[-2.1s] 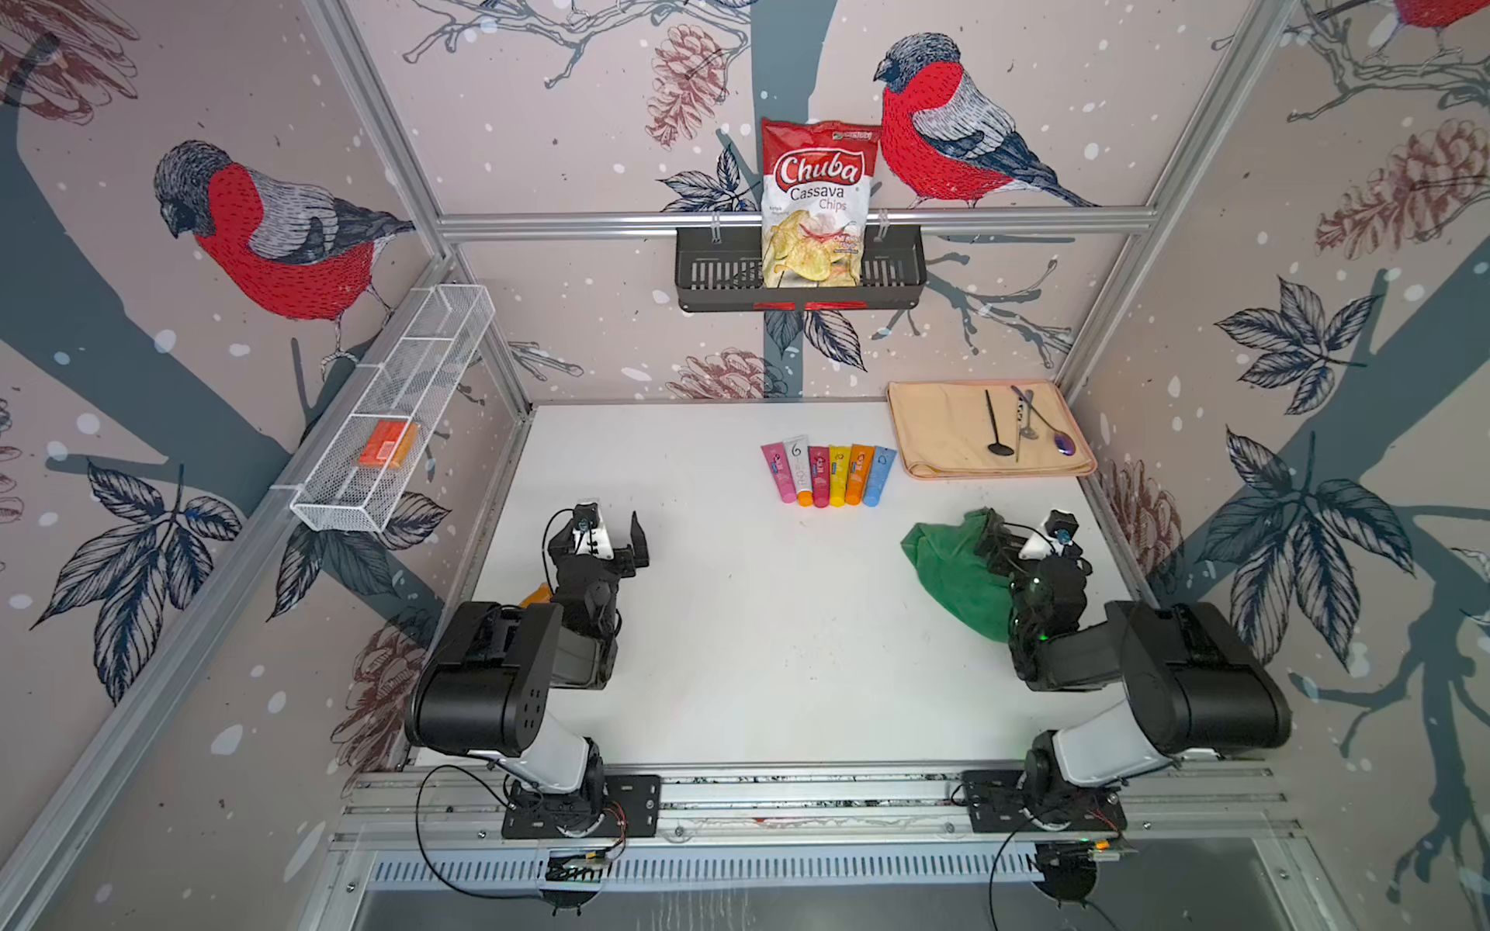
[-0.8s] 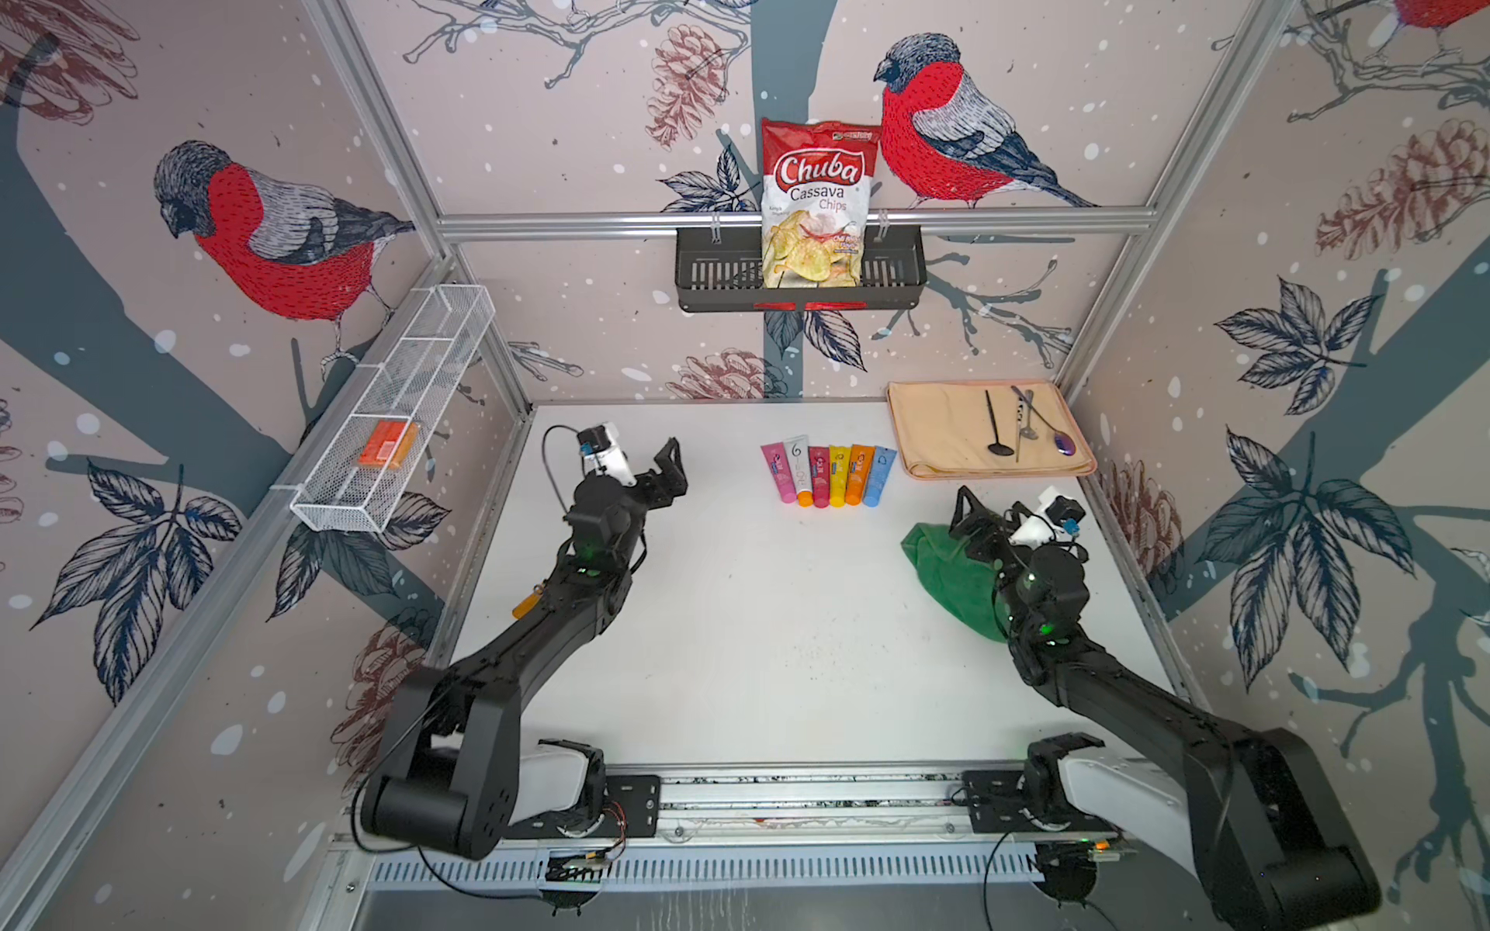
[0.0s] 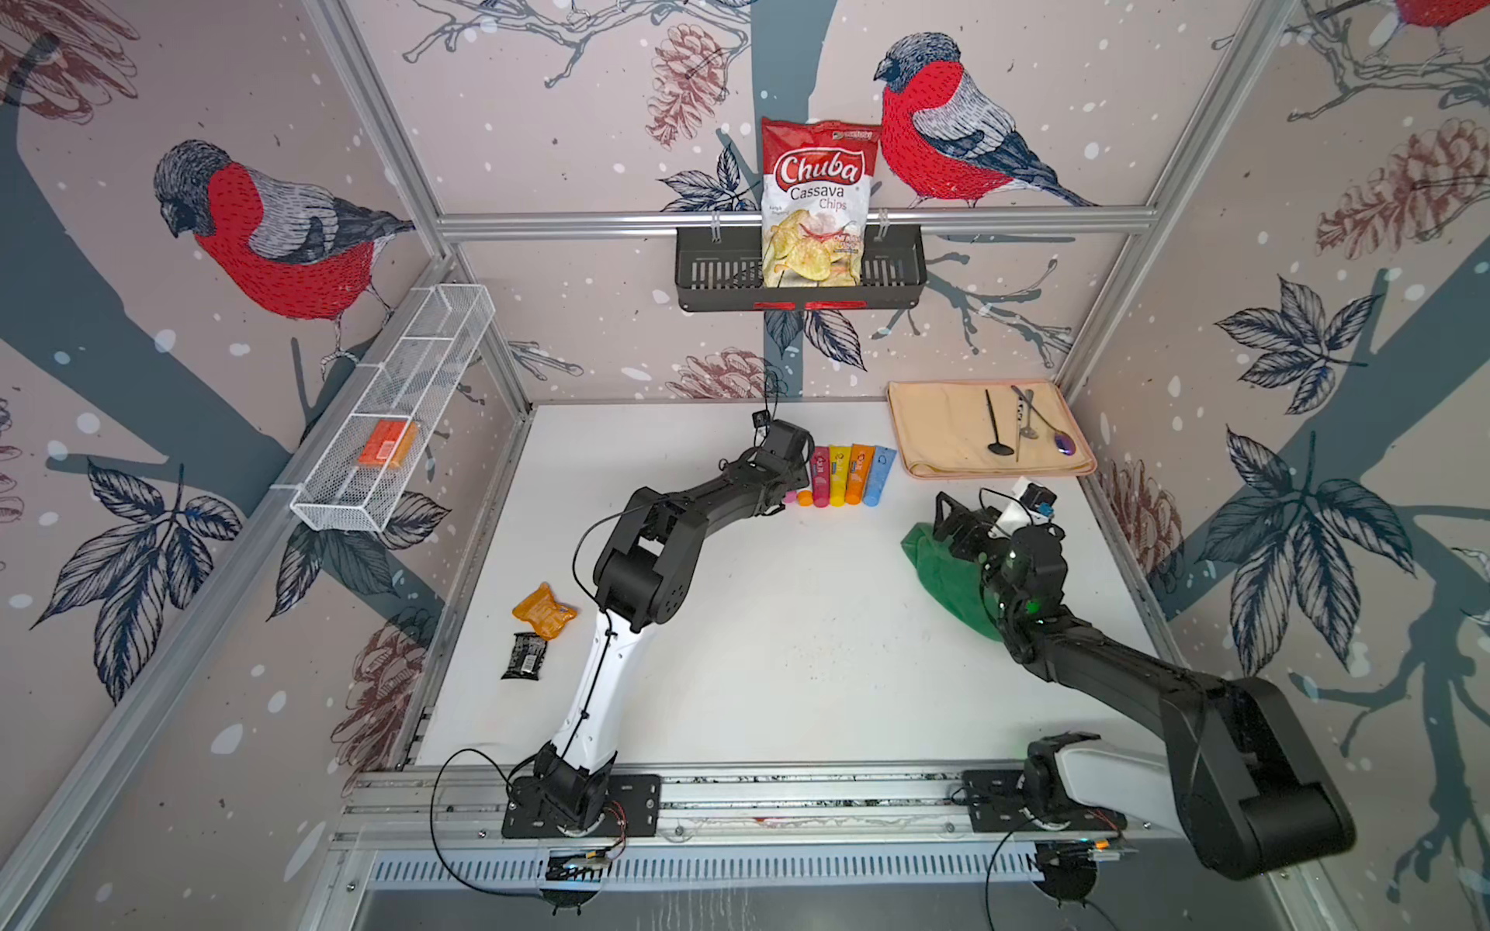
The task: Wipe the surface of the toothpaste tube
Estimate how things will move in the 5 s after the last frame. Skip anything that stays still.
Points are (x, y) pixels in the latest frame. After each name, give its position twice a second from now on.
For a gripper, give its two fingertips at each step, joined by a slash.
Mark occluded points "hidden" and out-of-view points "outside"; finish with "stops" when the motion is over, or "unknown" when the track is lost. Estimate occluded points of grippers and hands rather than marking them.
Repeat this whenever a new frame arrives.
pink toothpaste tube: (778, 472) hidden hidden hidden hidden hidden (768, 584) (766, 586) (768, 587) (766, 593) (764, 602)
green cloth: (966, 573) (966, 573) (966, 573) (966, 573) (966, 573) (966, 573) (966, 573) (966, 573) (936, 548) (895, 551) (854, 562)
robot's left gripper: (768, 471)/(796, 464) (761, 490)/(787, 484) (763, 491)/(785, 486) (768, 489)/(779, 487) (746, 551)/(759, 552) (755, 586)/(768, 588) (747, 599)/(768, 603) (741, 610)/(767, 616) (740, 622)/(762, 628) stops
robot's right gripper: (941, 495)/(985, 508) (940, 496)/(984, 509) (938, 497)/(983, 510) (946, 487)/(992, 502) (999, 496)/(1046, 524) (967, 550)/(1003, 573) (999, 514)/(1039, 540) (970, 540)/(1000, 556) (943, 514)/(946, 515) (821, 518)/(825, 518) (772, 557)/(786, 554)

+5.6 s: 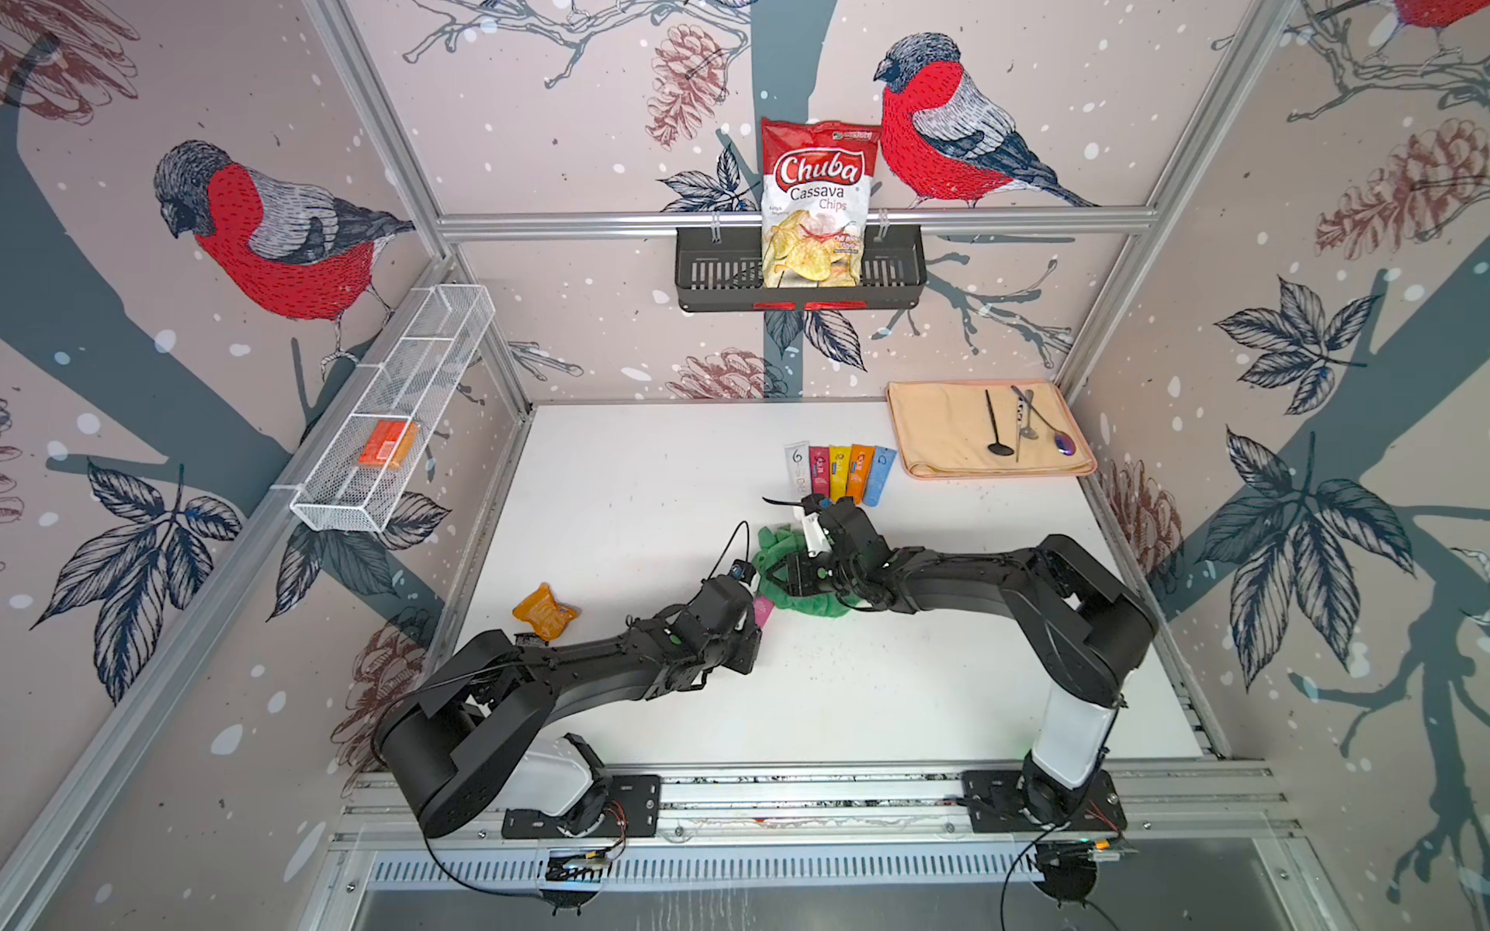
green cloth: (803, 575) (801, 575) (799, 575) (806, 577) (815, 580) (796, 585) (799, 584) (796, 586) (803, 589) (822, 589) (832, 583)
robot's right gripper: (767, 576)/(782, 574) (774, 561)/(779, 561) (771, 573)/(776, 572) (792, 574)/(798, 573) (780, 570)/(790, 568) (765, 592)/(769, 591) (772, 586)/(776, 586) (767, 597)/(771, 596) (799, 580)/(803, 580) (787, 596)/(791, 595) (757, 598)/(761, 597)

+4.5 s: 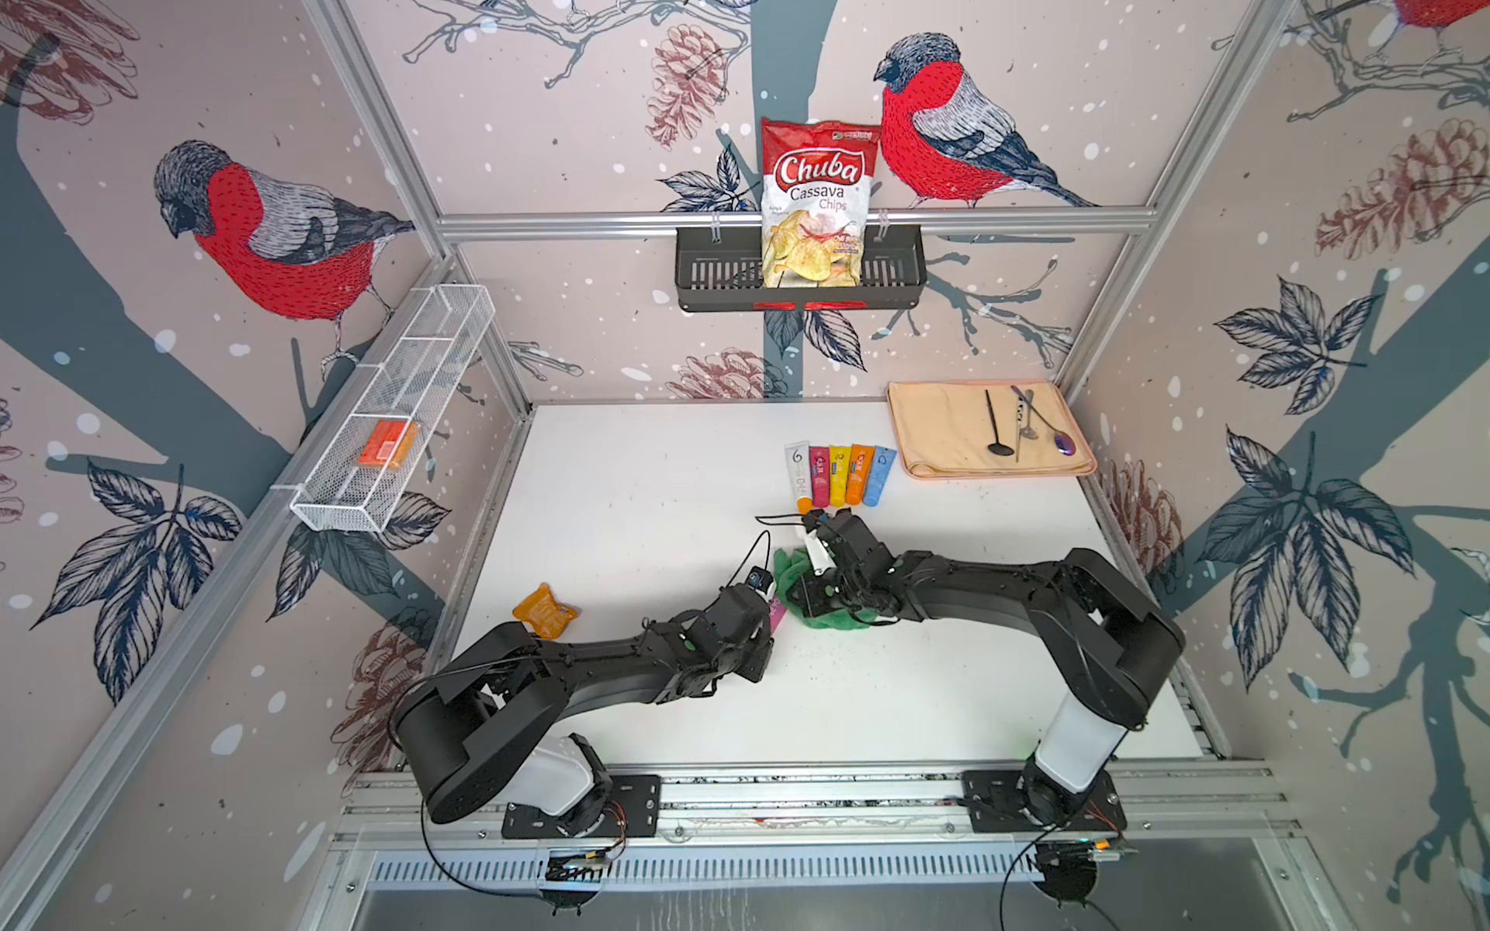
pink toothpaste tube: (771, 617) (772, 612) (773, 611) (769, 616) (768, 617) (768, 617) (773, 614) hidden (743, 575) stops
green cloth: (822, 589) (832, 583) (868, 584) (905, 600) stops
robot's left gripper: (754, 635)/(767, 641) (746, 633)/(759, 638) (753, 636)/(765, 642) (744, 597)/(781, 604) (759, 598)/(786, 599) (749, 620)/(771, 622) (768, 621)/(770, 622) (735, 587)/(737, 588) (742, 594)/(779, 610) (699, 584)/(744, 583) (712, 605)/(742, 602)
robot's right gripper: (787, 596)/(791, 595) (757, 598)/(761, 597) (830, 565)/(834, 565) (877, 592)/(882, 592) stops

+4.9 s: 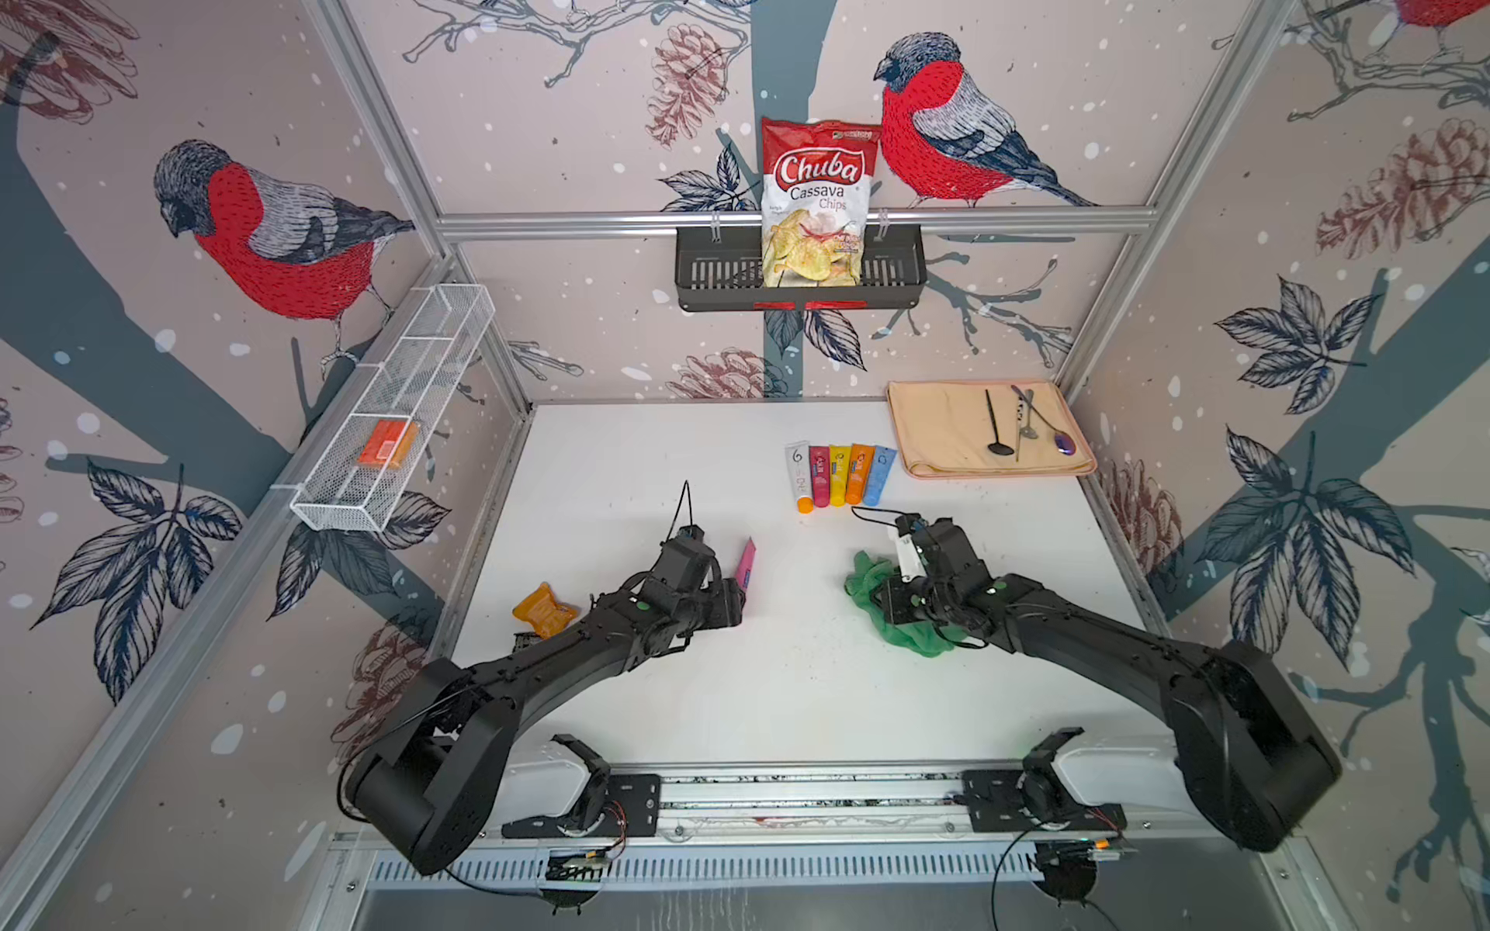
pink toothpaste tube: (743, 575) (743, 575) (768, 589) (785, 609) (776, 617) hidden hidden (773, 614) hidden (768, 612) hidden
green cloth: (906, 605) (906, 605) (906, 605) (869, 599) (842, 596) (823, 592) (815, 590) (826, 590) (818, 602) (835, 596) (812, 607)
robot's left gripper: (706, 602)/(741, 597) (721, 605)/(739, 603) (747, 617)/(758, 618) (759, 630)/(792, 645) (753, 642)/(766, 648) (746, 641)/(759, 647) stops
robot's right gripper: (871, 596)/(876, 595) (871, 596)/(875, 595) (869, 595)/(874, 595) (826, 577)/(830, 577) (798, 579)/(802, 578) (756, 593)/(759, 592) (783, 571)/(787, 571) (775, 594)/(779, 593) (770, 603)/(774, 603) (797, 582)/(801, 582) (756, 609)/(760, 608)

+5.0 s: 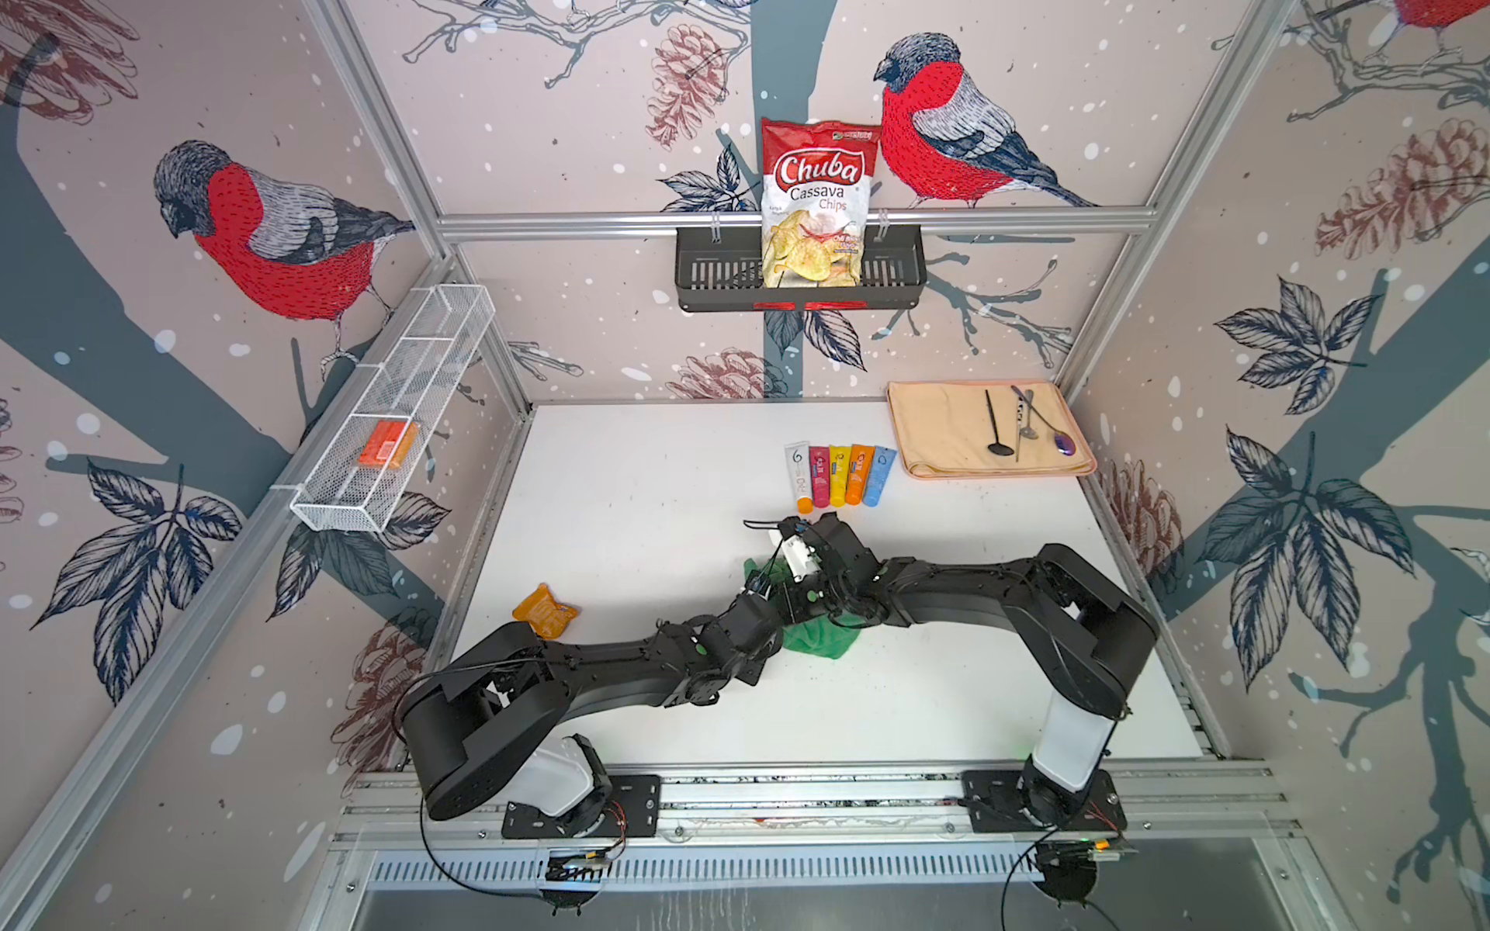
pink toothpaste tube: hidden hidden hidden hidden hidden hidden hidden hidden hidden (773, 594) (712, 503)
green cloth: (810, 607) (808, 600) (817, 600) (815, 619) (814, 616) (813, 613) (812, 610) (812, 615) (816, 618) (861, 598) (899, 591)
robot's left gripper: (742, 635)/(755, 641) (743, 633)/(756, 638) (748, 637)/(760, 643) (748, 637)/(761, 643) (751, 634)/(764, 641) (751, 636)/(764, 642) (747, 637)/(760, 642) (752, 636)/(765, 643) (749, 639)/(762, 645) (745, 625)/(758, 630) (697, 532)/(711, 532)
robot's right gripper: (755, 609)/(759, 608) (764, 577)/(767, 576) (781, 576)/(785, 575) (769, 600)/(773, 599) (824, 562)/(828, 561) (778, 589)/(782, 588) (765, 596)/(768, 595) (781, 589)/(785, 587) (768, 604)/(772, 603) (878, 567)/(882, 567) (923, 555)/(928, 556)

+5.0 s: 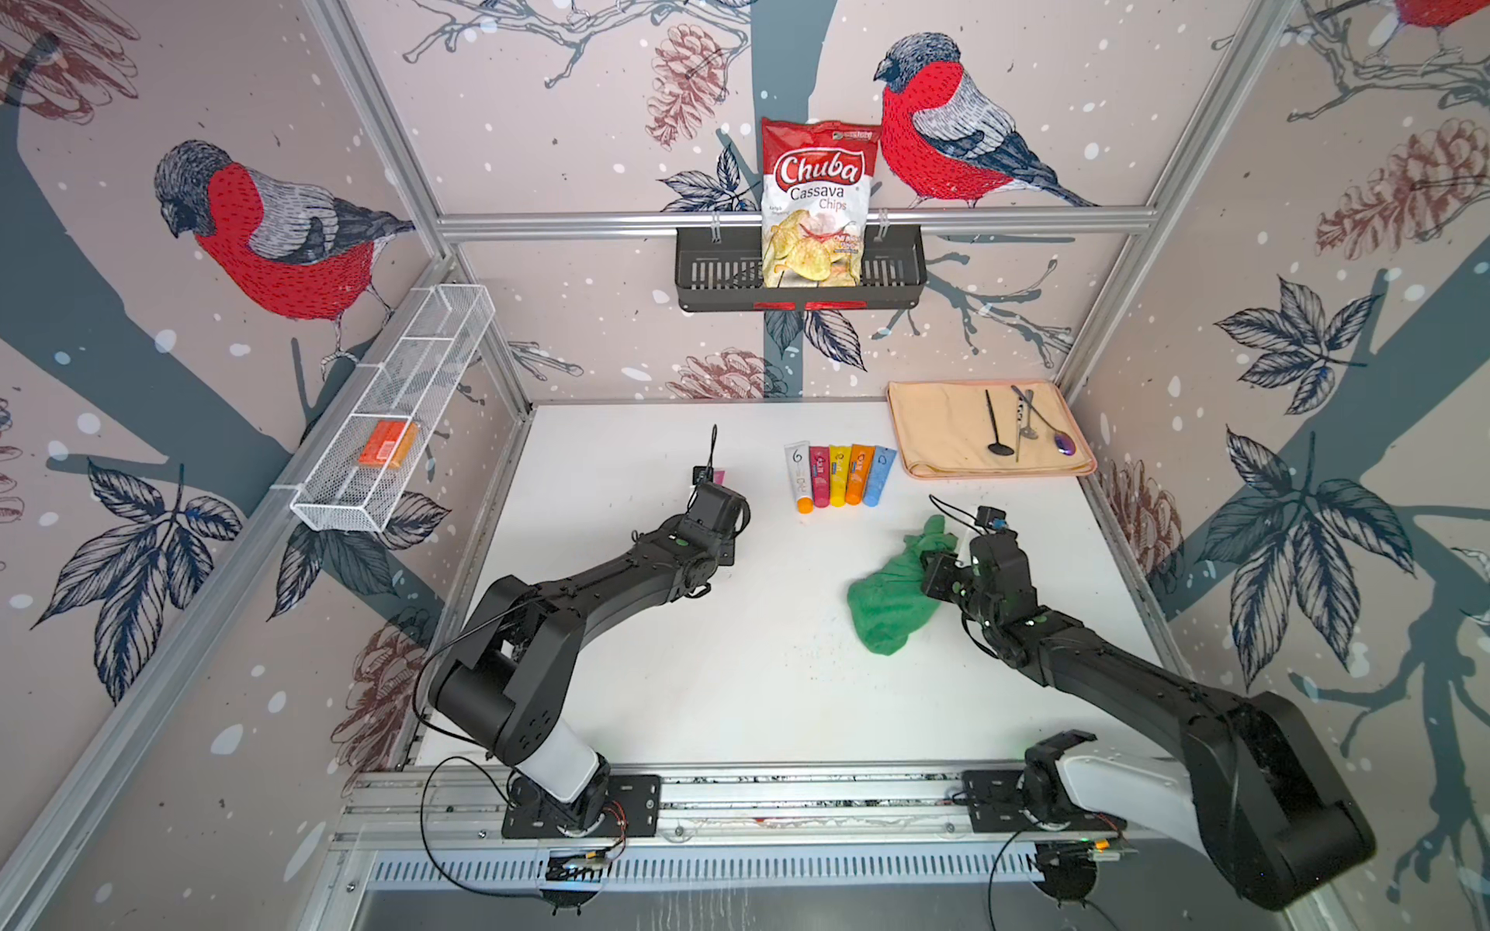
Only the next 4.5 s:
pink toothpaste tube: (712, 503) hidden hidden hidden hidden (668, 531) stops
robot's left gripper: (697, 532)/(711, 532) (653, 539)/(666, 539) (655, 562)/(675, 563) (705, 502)/(744, 500) (779, 477)/(805, 475) (787, 494)/(812, 494) (789, 503)/(801, 503) (764, 551)/(777, 553) (780, 618)/(799, 630) (763, 622)/(796, 642)
robot's right gripper: (923, 555)/(928, 556) (925, 555)/(929, 556) (925, 553)/(929, 555) (926, 554)/(930, 555) (926, 555)/(930, 556) (925, 555)/(928, 556) (924, 554)/(928, 555) (917, 552)/(922, 553) (916, 532)/(922, 533) (876, 534)/(882, 534)

